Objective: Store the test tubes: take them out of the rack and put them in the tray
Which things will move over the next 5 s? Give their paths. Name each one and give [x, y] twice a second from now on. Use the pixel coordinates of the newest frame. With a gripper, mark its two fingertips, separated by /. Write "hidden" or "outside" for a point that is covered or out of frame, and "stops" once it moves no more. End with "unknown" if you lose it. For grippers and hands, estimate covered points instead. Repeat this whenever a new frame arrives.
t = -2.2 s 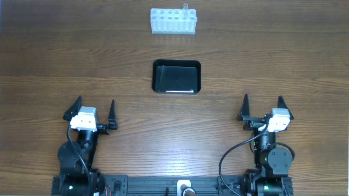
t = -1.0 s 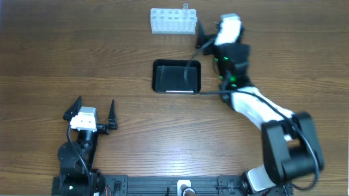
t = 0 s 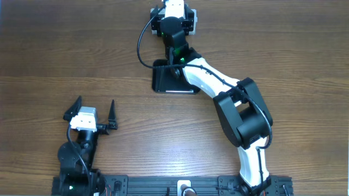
right gripper: [156, 5]/[187, 4] [170, 6]/[199, 8] [172, 9]/[199, 12] [172, 7]/[197, 10] [176, 8]/[199, 11] [180, 8]/[198, 11] [183, 8]/[194, 10] [184, 9]/[191, 10] stops

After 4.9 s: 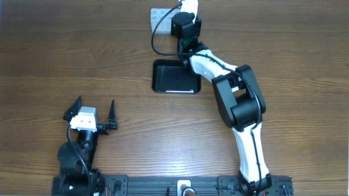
clear test tube A: hidden hidden hidden hidden hidden hidden hidden [175, 41] [176, 50] [177, 59] [178, 66]
right gripper: [184, 9]/[188, 10] [184, 9]/[188, 10] [185, 7]/[189, 8] [186, 4]/[191, 4] [187, 1]/[191, 2] outside [182, 10]/[187, 10] [177, 22]/[182, 22] [175, 39]/[180, 39] [176, 48]/[181, 49] [177, 56]/[182, 57]

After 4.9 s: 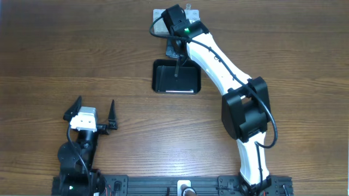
clear test tube A: [178, 65] [181, 69] [181, 72] [181, 75] [180, 77] [180, 78] [182, 79] [185, 79] stops
right gripper: [177, 56]/[182, 57] [179, 59]/[184, 60] [179, 63]/[184, 64] [179, 66]/[184, 66] [178, 68]/[183, 69] [178, 69]/[184, 70] [177, 60]/[185, 61] [176, 48]/[186, 49] [175, 37]/[187, 38] [178, 24]/[191, 25] [181, 12]/[194, 12]

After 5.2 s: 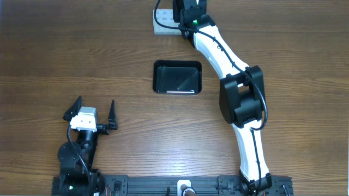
clear test tube B: hidden hidden hidden hidden hidden hidden hidden hidden [172, 44] [168, 63] [170, 73]
right gripper: [183, 7]/[195, 7] [182, 7]/[194, 7] [183, 7]/[193, 7] [185, 8]/[191, 8] [185, 8]/[190, 8] [184, 9]/[189, 9] [182, 11]/[186, 11] [183, 3]/[188, 3] [173, 26]/[178, 27] [167, 52]/[172, 52] [169, 62]/[174, 63]

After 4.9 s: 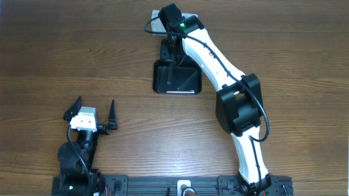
clear test tube B: [170, 72] [171, 76] [172, 78] [175, 79] [179, 80] stops
right gripper: [169, 62]/[174, 62] [170, 66]/[175, 66] [171, 68]/[176, 68] [171, 64]/[179, 64] [183, 45]/[203, 46] [221, 42]/[254, 43] [235, 70]/[271, 70] [243, 88]/[279, 88] [245, 94]/[280, 95] [242, 97]/[276, 99] [242, 98]/[275, 100]

